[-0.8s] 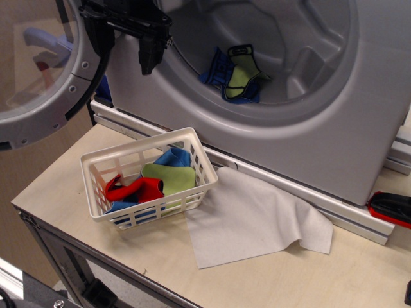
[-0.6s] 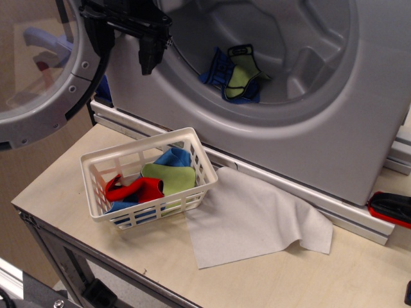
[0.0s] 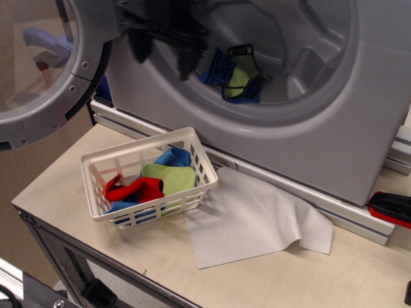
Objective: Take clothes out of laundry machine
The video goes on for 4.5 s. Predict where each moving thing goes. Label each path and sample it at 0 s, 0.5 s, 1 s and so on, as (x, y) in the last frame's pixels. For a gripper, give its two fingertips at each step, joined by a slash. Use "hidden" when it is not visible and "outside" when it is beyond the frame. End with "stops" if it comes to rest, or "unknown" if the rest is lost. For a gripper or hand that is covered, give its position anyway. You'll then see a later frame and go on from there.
dark blue cloth with black trim: (228, 78) (229, 78) (232, 78) (235, 78) (224, 77) (210, 74) (192, 90) (171, 130) (158, 152) (157, 163)
green cloth with black trim: (243, 71) (243, 71) (243, 71) (243, 72) (232, 70) (217, 67) (199, 81) (177, 121) (161, 145) (158, 157)
black robot gripper: (141, 62)/(184, 80) (189, 59)/(230, 76) (203, 66)/(240, 82) (217, 74)/(250, 88) (212, 75)/(237, 85) (201, 74)/(218, 81) (184, 92)/(197, 96) (161, 137)/(175, 140) (145, 158)/(158, 160) (143, 167)/(155, 169)

